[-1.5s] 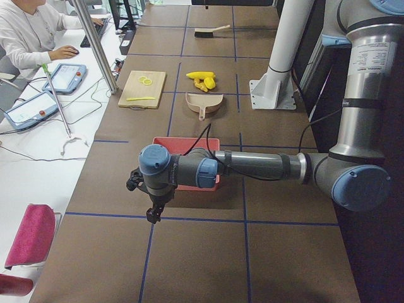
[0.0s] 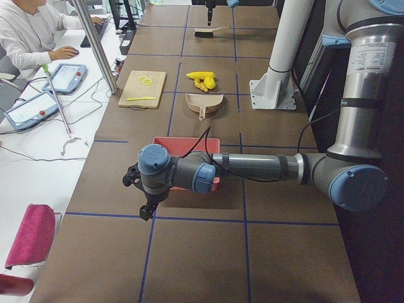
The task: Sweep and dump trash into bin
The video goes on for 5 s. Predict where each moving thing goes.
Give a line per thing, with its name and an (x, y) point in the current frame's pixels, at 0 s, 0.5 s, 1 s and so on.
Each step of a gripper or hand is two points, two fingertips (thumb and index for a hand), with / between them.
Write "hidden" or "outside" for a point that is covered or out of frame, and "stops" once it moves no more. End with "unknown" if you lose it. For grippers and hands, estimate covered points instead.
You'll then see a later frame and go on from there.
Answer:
hand brush with black bristles: (208, 32) (208, 32) (207, 32) (206, 32) (204, 32) (201, 32) stops
hand on the right: (97, 23)/(104, 22) (97, 22)/(103, 21) (95, 23)/(101, 21) (94, 24)/(99, 22) (92, 24)/(98, 23) (83, 32)/(87, 30) stops
robot's left gripper: (151, 216)/(165, 197) (150, 215)/(165, 196) (149, 215)/(164, 196) (147, 210)/(162, 192) (141, 169)/(159, 158) (150, 130)/(169, 126) (164, 118)/(182, 116) (178, 111)/(195, 110) (189, 109)/(205, 108) (196, 110)/(212, 110) (201, 111)/(216, 110)
robot's right gripper: (210, 28)/(210, 23) (216, 33)/(216, 28) (217, 36)/(217, 34) (217, 36)/(217, 34) (214, 36)/(214, 34) (211, 36)/(211, 35) stops

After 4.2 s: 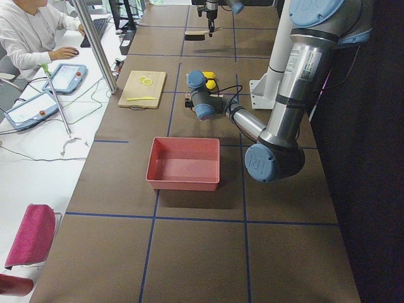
hand brush with black bristles: (199, 34) (199, 34) (199, 34) (199, 34) (199, 34) (199, 34) (200, 37) (202, 42) (204, 48) (206, 54) (209, 62)
beige dustpan: (204, 104) (204, 104) (204, 104) (205, 103) (206, 103) (198, 102) (194, 102) (196, 101) (199, 101) stops
robot's left gripper: (192, 109)/(208, 109) (199, 110)/(214, 110) (201, 112)/(216, 111) (201, 113)/(215, 112) (205, 111)/(210, 110) (197, 110)/(203, 110) (192, 108)/(197, 108) (193, 107)/(199, 107) (198, 108)/(203, 108) stops
robot's right gripper: (210, 38)/(209, 36) (210, 38)/(209, 36) (210, 38)/(209, 36) (210, 38)/(209, 36) (210, 38)/(209, 36) (210, 38)/(209, 36) (210, 38)/(209, 37) (210, 44)/(210, 42) (214, 51)/(214, 49) (216, 56)/(216, 54) (220, 65)/(220, 63)

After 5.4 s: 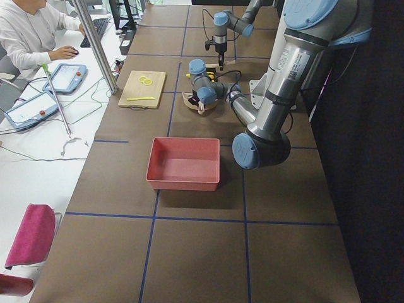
hand brush with black bristles: (211, 68) (210, 72) (209, 76) (208, 79) (208, 82) (207, 85) (206, 87) stops
yellow corn cob: (201, 75) (199, 78) (198, 81) (197, 84) (196, 87) (196, 89) (195, 90) (195, 92) stops
hand on the left: (73, 49)/(79, 52) (73, 49)/(79, 52) (73, 49)/(79, 52) (73, 49)/(79, 52) (73, 49)/(79, 52) (71, 48)/(76, 49) (64, 47)/(68, 43) (58, 43)/(62, 45) (52, 34)/(55, 33) (46, 24)/(49, 20) (39, 15)/(43, 8)
hand on the right: (83, 34)/(86, 32) (88, 31)/(93, 29) (94, 28)/(99, 26) (91, 27)/(96, 25) (84, 28)/(89, 26) (83, 27)/(86, 26) (78, 29)/(82, 28) (73, 36)/(78, 35) (74, 36)/(79, 35) stops
robot's right gripper: (221, 71)/(221, 69) (220, 75)/(220, 73) (219, 79)/(219, 77) (218, 82)/(218, 80) (217, 84)/(217, 83) (217, 87)/(218, 85) (216, 91)/(216, 89) (215, 92)/(215, 90) stops

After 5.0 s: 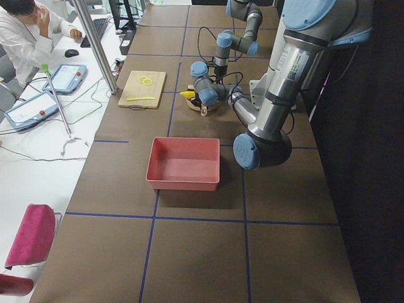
hand brush with black bristles: (207, 89) (207, 88) (207, 87) (208, 86) (209, 85) (208, 84) (206, 82) (204, 76) (203, 72) (201, 71) (199, 69)
beige dustpan: (203, 102) (203, 101) (203, 100) (203, 100) (203, 101) (203, 101) (202, 100) (201, 98) (198, 96) (192, 93) (186, 90)
yellow corn cob: (194, 95) (194, 93) (194, 91) (193, 91) (195, 92) (195, 91) (194, 89) (193, 88) (190, 85) (184, 82) (178, 78)
tan ginger root: hidden hidden hidden hidden hidden hidden hidden (193, 94) (190, 93) (184, 90) (179, 88)
robot's left gripper: (202, 109)/(207, 109) (202, 109)/(207, 108) (201, 107)/(207, 107) (203, 106)/(209, 105) (203, 109)/(208, 108) (203, 108)/(208, 107) (202, 106)/(208, 105) (202, 105)/(207, 105) (201, 104)/(206, 103) (199, 99)/(204, 98) (192, 98)/(197, 97)
robot's right gripper: (217, 94)/(216, 92) (217, 92)/(216, 90) (216, 91)/(216, 89) (219, 90)/(219, 88) (219, 89)/(219, 87) (217, 88)/(217, 86) (215, 87)/(215, 85) (213, 84)/(213, 81) (214, 78)/(213, 76) (212, 76)/(211, 73) (213, 74)/(213, 72)

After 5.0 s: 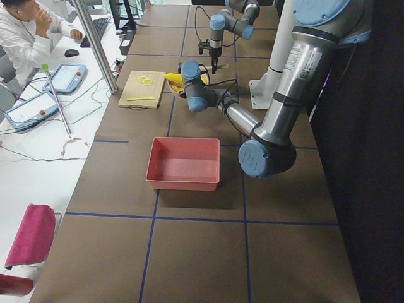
beige dustpan: (186, 90) (174, 97) (163, 103) (156, 116) (153, 135) (151, 154) (150, 166) (150, 175) stops
yellow corn cob: (178, 78) (165, 86) (152, 94) (144, 106) (141, 121) (137, 137) hidden hidden hidden (174, 153) (178, 152)
tan ginger root: (179, 88) (167, 97) (155, 105) (149, 110) hidden hidden hidden hidden hidden (162, 165) (165, 162)
small yellow toy vegetable: (202, 81) (191, 88) (181, 96) (174, 109) (172, 126) (169, 144) hidden hidden (168, 169) (170, 168) (171, 171)
robot's left gripper: (192, 98)/(197, 97) (181, 103)/(187, 101) (170, 112)/(176, 110) (156, 132)/(163, 130) (152, 154)/(159, 152) (152, 170)/(160, 168) (151, 180)/(159, 179) (150, 185)/(158, 184) (147, 185)/(155, 185) (147, 186)/(155, 186) (144, 186)/(153, 187)

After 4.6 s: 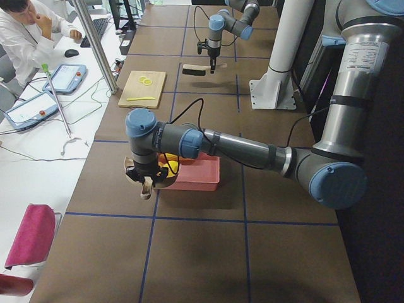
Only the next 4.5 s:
beige dustpan: (150, 175) (150, 177) (150, 177) (149, 174) (149, 171) (150, 167) (150, 162) (144, 151) (137, 139) (157, 118)
tan ginger root: (162, 165) (166, 161) (167, 162) (168, 163) stops
small yellow toy vegetable: (170, 168) (171, 171) (170, 173) (170, 169) (170, 164) (166, 170) (162, 175) stops
robot's left gripper: (146, 186)/(155, 186) (144, 187)/(153, 187) (142, 186)/(151, 187) (143, 187)/(153, 187) (143, 178)/(152, 178) (144, 177)/(153, 177) (148, 172)/(157, 171) (149, 162)/(157, 160) (150, 147)/(158, 144) (164, 125)/(171, 122)

